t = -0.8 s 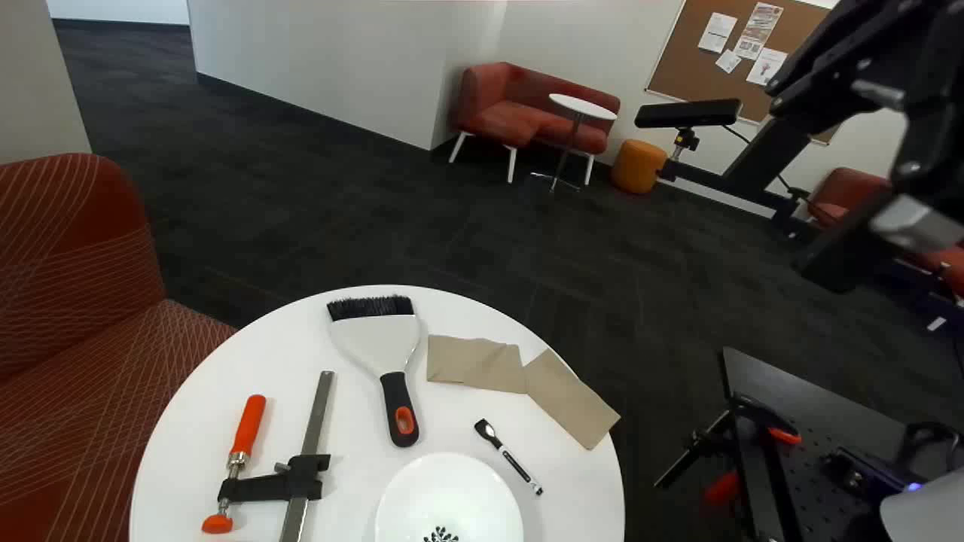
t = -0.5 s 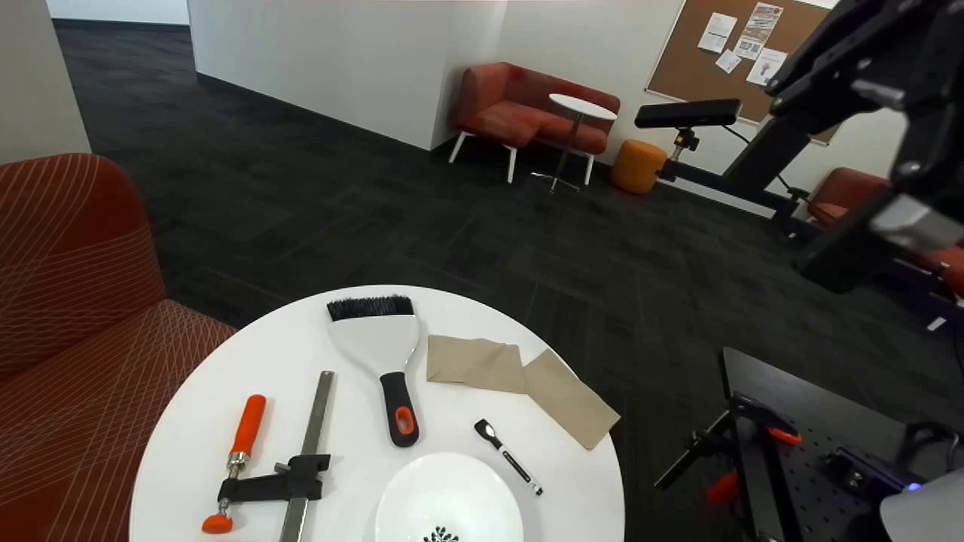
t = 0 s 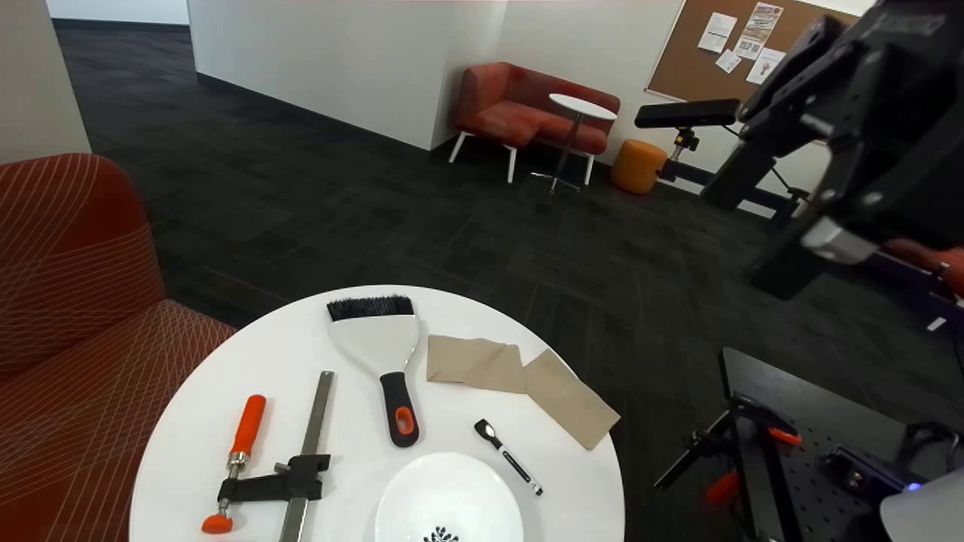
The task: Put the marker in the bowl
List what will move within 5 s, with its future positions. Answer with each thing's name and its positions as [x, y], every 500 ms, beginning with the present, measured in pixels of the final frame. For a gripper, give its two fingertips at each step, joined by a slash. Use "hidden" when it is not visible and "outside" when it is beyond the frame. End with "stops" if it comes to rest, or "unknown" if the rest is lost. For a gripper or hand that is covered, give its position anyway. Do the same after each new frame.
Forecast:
black and white marker: [508, 456] [508, 456] [508, 456] [508, 456] [508, 456] [508, 456] [508, 456] [505, 457] [503, 458] [503, 454] [508, 426]
gripper: [711, 202]/[759, 278] [632, 269]/[625, 331] [604, 322]/[576, 374] [597, 368]/[565, 415] [588, 391]/[555, 440] [577, 391]/[541, 434] [547, 407]/[510, 447] [526, 417]/[489, 456] [510, 429]/[483, 455] [490, 442]/[483, 449] [488, 416]/[482, 423]

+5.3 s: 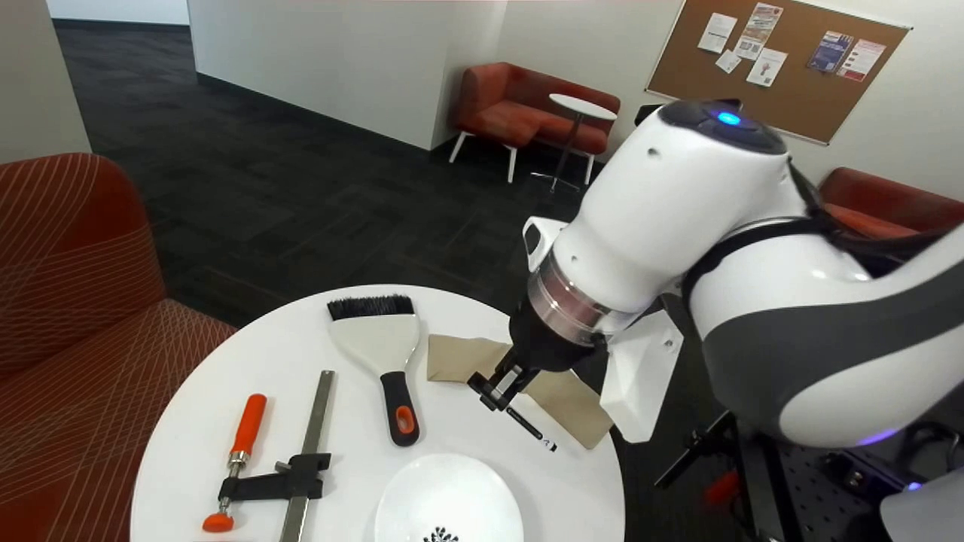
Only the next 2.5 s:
black and white marker: [511, 411] [493, 431] [477, 474] [462, 492] [443, 491] [426, 515]
gripper: [494, 393]/[487, 401] [464, 400]/[458, 411] [447, 460]/[441, 475] [441, 474]/[437, 489] [430, 464]/[424, 483] [441, 442]/[420, 509]

